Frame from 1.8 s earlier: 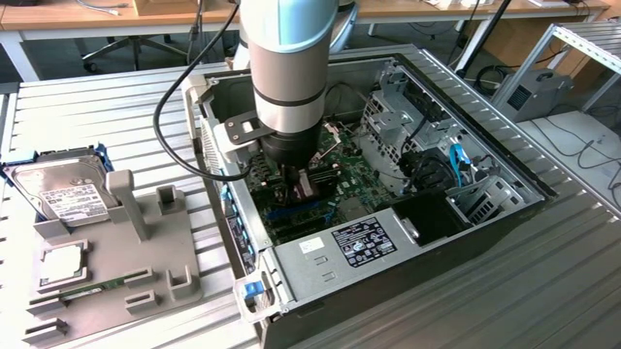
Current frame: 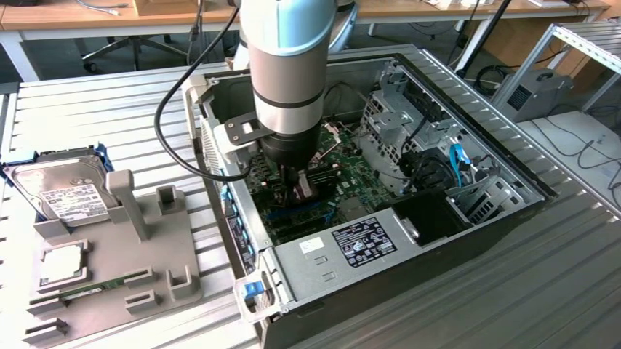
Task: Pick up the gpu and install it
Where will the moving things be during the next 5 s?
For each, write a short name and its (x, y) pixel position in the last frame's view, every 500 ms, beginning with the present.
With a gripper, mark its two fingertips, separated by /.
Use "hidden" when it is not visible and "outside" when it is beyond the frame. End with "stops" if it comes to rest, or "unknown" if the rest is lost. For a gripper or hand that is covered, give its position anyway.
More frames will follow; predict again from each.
gripper: (290, 188)/(295, 198) (289, 186)/(296, 201) (288, 181)/(297, 202) (289, 173)/(299, 193) (290, 165)/(300, 186) (290, 162)/(301, 183) (291, 161)/(302, 182) (299, 164)/(305, 177) (312, 167)/(313, 169) (318, 167)/(318, 167) (319, 167)/(319, 167)

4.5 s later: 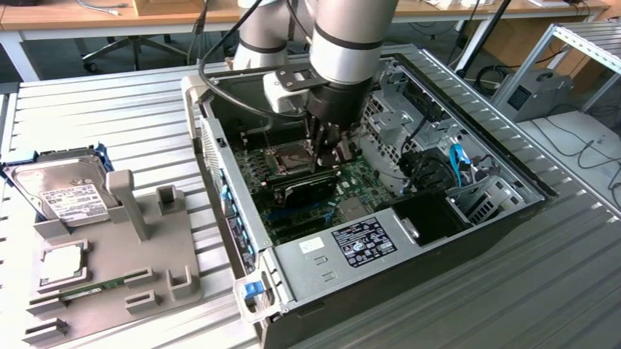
gripper: (318, 167)/(318, 167) (319, 167)/(319, 167) (294, 178)/(294, 179) (289, 181)/(289, 182) (279, 185)/(280, 185) (279, 184)/(280, 184) (280, 182)/(280, 182) (281, 185)/(281, 185) (281, 186)/(281, 187) stops

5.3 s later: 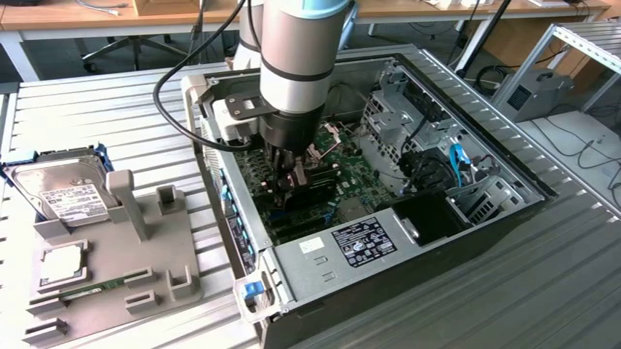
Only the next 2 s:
gripper: (281, 190)/(281, 190) (283, 189)/(283, 190) (288, 186)/(288, 186) (294, 182)/(294, 182) (301, 178)/(301, 179)

